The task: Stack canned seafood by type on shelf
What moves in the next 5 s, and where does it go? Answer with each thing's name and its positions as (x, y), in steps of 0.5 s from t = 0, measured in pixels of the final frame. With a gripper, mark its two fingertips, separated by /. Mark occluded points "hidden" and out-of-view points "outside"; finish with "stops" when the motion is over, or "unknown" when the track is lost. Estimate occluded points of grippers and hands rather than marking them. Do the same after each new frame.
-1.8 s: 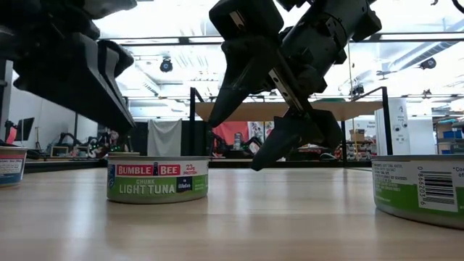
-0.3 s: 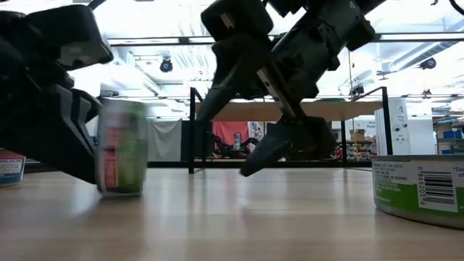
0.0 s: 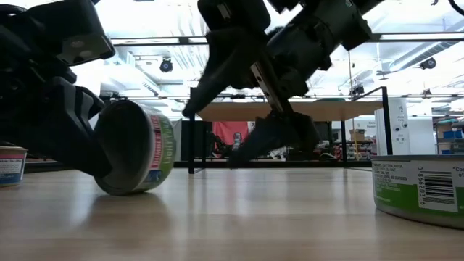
green tuna can: (135, 148) (149, 147) (173, 148) (197, 135) (223, 88) (241, 52) (246, 69) (251, 86) (251, 93) (250, 97) (250, 97)
robot's right gripper: (185, 132)/(223, 174) (158, 109)/(188, 144) (153, 128)/(181, 156) (166, 136)/(178, 149) (224, 31)/(231, 46) (242, 57)/(248, 65) (243, 80)/(249, 88) (247, 88)/(254, 95) (245, 88)/(258, 99) (251, 86)/(264, 96) (251, 82)/(252, 82)

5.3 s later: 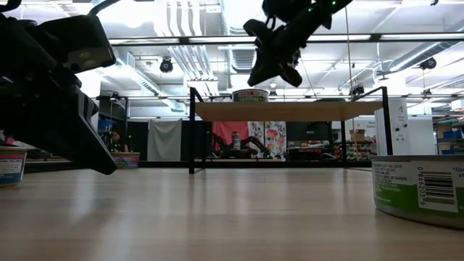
blue and pink salmon can: (4, 167) (4, 167) (4, 167) (4, 167) (4, 167) (4, 167) (7, 167) (40, 169) (88, 172) (121, 171) (134, 170)
robot's left gripper: (112, 169)/(112, 169) (109, 172)/(109, 172) (108, 173)/(108, 173) (105, 172)/(105, 172) (67, 99)/(67, 99) outside outside (15, 152)/(15, 152) (109, 153)/(109, 153) (137, 124)/(137, 124) (111, 114)/(111, 114)
robot's right gripper: (249, 92)/(249, 92) (244, 104)/(244, 104) (248, 107)/(248, 107) (250, 90)/(250, 90) (263, 41)/(263, 41) (252, 50)/(252, 50) (252, 42)/(252, 42) (254, 34)/(254, 34) (267, 30)/(267, 30) (281, 69)/(281, 69) (197, 113)/(197, 113)

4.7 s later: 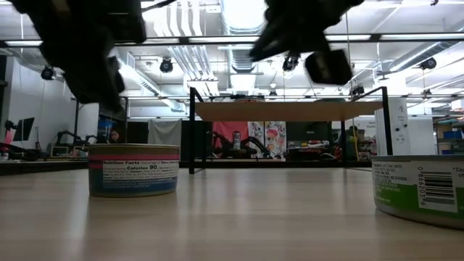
blue and pink salmon can: (134, 170) (134, 170) (134, 170) (133, 168) (132, 165) (130, 157) (123, 146) (131, 148) (153, 130) (211, 82) (264, 59)
robot's left gripper: (111, 109)/(111, 109) (110, 125)/(110, 125) (98, 148)/(98, 148) (94, 152)/(94, 152) (87, 154)/(87, 154) (85, 156)/(85, 156) (79, 161)/(79, 161) (80, 161)/(80, 161) (81, 161)/(81, 161) (83, 157)/(83, 157) (98, 151)/(98, 151)
robot's right gripper: (245, 72)/(245, 72) (180, 134)/(180, 134) (180, 144)/(193, 156) (169, 135)/(200, 165) (149, 137)/(187, 178) (143, 137)/(181, 179) (142, 135)/(178, 175) (137, 127)/(164, 148) (143, 136)/(159, 149) (238, 47)/(247, 63) (264, 47)/(274, 60)

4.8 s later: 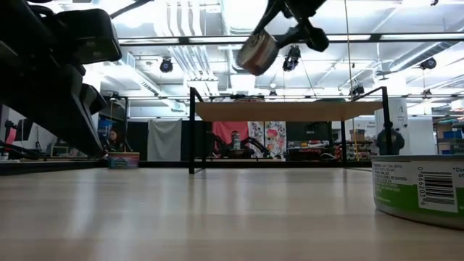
blue and pink salmon can: (258, 53) (273, 69) (284, 81) (292, 87) (300, 91) (307, 91) (309, 91) (306, 91) (303, 91) (302, 90) (300, 88)
robot's left gripper: (94, 153)/(94, 153) (98, 152)/(98, 152) (101, 151)/(101, 151) (101, 151)/(101, 151) (102, 151)/(102, 151) (101, 151)/(101, 151) (106, 152)/(106, 152) stops
robot's right gripper: (257, 44)/(268, 57) (276, 66)/(288, 77) (281, 79)/(293, 89) (283, 83)/(300, 95) (280, 81)/(301, 96) (288, 29)/(299, 47) (319, 41)/(320, 45) (310, 70)/(311, 72) (304, 81)/(304, 84) (302, 86)/(302, 88) (301, 83)/(301, 84)

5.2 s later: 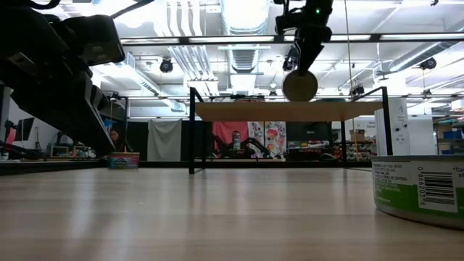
robot's right gripper: (301, 81)/(300, 80) (298, 82)/(297, 78) (300, 86)/(299, 82) (300, 86)/(298, 82) (296, 76)/(295, 74) (298, 78)/(301, 85) (298, 87)/(298, 90) (292, 82)/(291, 78) (293, 90)/(292, 82) (296, 95)/(295, 86) (295, 99)/(294, 92)

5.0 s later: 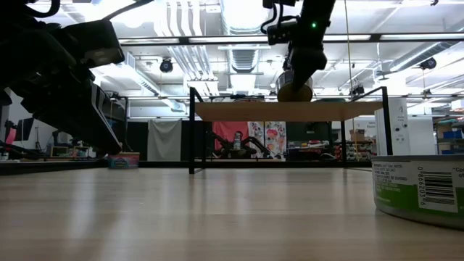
blue and pink salmon can: hidden hidden hidden hidden hidden hidden (402, 171) (352, 170) (303, 169) (273, 169) (273, 169)
robot's left gripper: (117, 152)/(117, 152) (116, 152)/(116, 152) (109, 151)/(109, 151) (112, 121)/(112, 121) (126, 84)/(126, 84) (132, 68)/(132, 68) (147, 62)/(147, 62) (175, 32)/(175, 32) (189, 44)/(189, 44) (227, 71)/(227, 71) (252, 117)/(252, 117)
robot's right gripper: (295, 99)/(294, 92) (298, 91)/(301, 86) outside/(313, 18) (451, 19)/(454, 27) outside outside (342, 152)/(342, 152) (380, 123)/(380, 123) (343, 167)/(344, 167) (327, 155)/(327, 155) (322, 152)/(322, 152)

